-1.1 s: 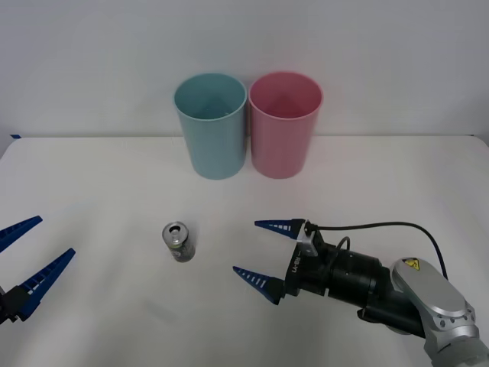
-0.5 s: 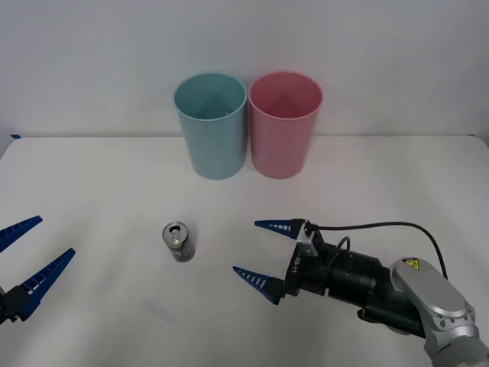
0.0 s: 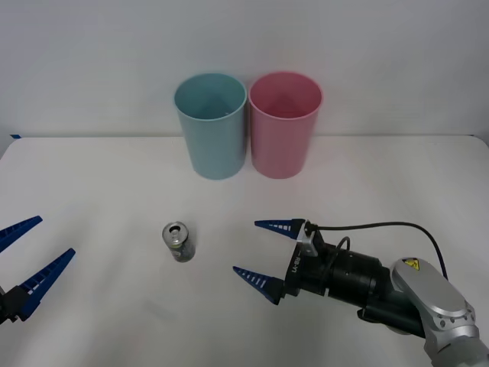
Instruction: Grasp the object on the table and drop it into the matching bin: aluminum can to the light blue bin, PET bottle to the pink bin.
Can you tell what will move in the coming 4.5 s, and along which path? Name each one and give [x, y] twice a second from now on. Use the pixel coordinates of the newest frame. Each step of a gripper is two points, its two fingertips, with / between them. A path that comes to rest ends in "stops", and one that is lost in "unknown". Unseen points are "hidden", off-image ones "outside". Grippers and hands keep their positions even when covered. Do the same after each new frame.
right gripper: [255, 223]/[234, 268] [255, 223]/[234, 268] [263, 225]/[242, 270] [282, 229]/[262, 274] [302, 233]/[282, 278] [342, 242]/[323, 286] [399, 253]/[378, 294] [450, 265]/[424, 305] [474, 274]/[446, 313] [481, 276]/[452, 316]

